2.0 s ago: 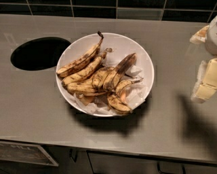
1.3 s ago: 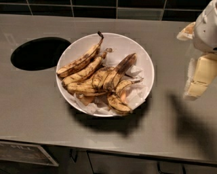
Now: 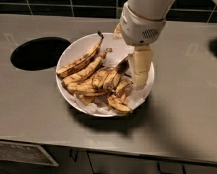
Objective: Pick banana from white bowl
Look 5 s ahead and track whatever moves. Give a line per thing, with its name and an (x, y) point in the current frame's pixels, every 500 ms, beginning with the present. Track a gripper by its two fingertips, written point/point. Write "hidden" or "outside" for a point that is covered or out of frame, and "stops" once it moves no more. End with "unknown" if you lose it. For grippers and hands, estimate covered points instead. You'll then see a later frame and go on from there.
dark overripe banana: (119, 72) (119, 72) (119, 72) (119, 72) (119, 72) (119, 72) (119, 72) (119, 72) (118, 72) (117, 72) (114, 71)
spotted yellow banana: (105, 75) (105, 75) (105, 75) (105, 75) (105, 75) (105, 75) (105, 75) (105, 75) (104, 75) (102, 75) (100, 73)
curved yellow banana: (120, 97) (120, 97) (120, 97) (120, 97) (120, 97) (120, 97) (119, 97) (119, 97) (117, 97) (114, 98) (110, 95)
robot gripper: (116, 37)/(138, 88) (114, 50)/(132, 85) (112, 52)/(129, 83) (110, 51)/(127, 83) (106, 52)/(124, 83) (103, 57)/(120, 83) (105, 62)/(119, 83) (104, 63)/(118, 83) (103, 65)/(117, 84) (103, 67)/(115, 82) (103, 69)/(110, 80)

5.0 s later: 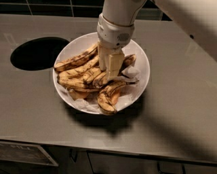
dark overripe banana: (114, 71) (111, 70) (109, 71) stops
spotted yellow banana: (100, 73) (98, 68) (96, 66) stops
robot gripper: (103, 69)/(110, 80) (102, 67)/(106, 73) (98, 62)/(100, 64) (95, 58)/(97, 60) (95, 58)/(97, 60) (102, 51)/(109, 72) (108, 43)/(121, 83) (113, 54)/(122, 81) (118, 64)/(122, 80) (117, 63)/(122, 78) (116, 63)/(120, 75)

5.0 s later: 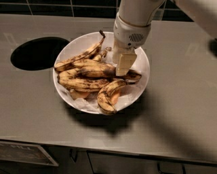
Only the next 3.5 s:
dark overripe banana: (109, 73) (109, 73) (108, 73) (108, 73) (108, 73) (106, 71) (101, 67) (101, 59)
robot gripper: (116, 63)/(120, 75) (114, 64)/(118, 77) (113, 66)/(118, 79) (113, 67)/(117, 78) (113, 67)/(116, 78) (110, 64)/(115, 75) (106, 57)/(112, 69) (105, 50)/(111, 63)

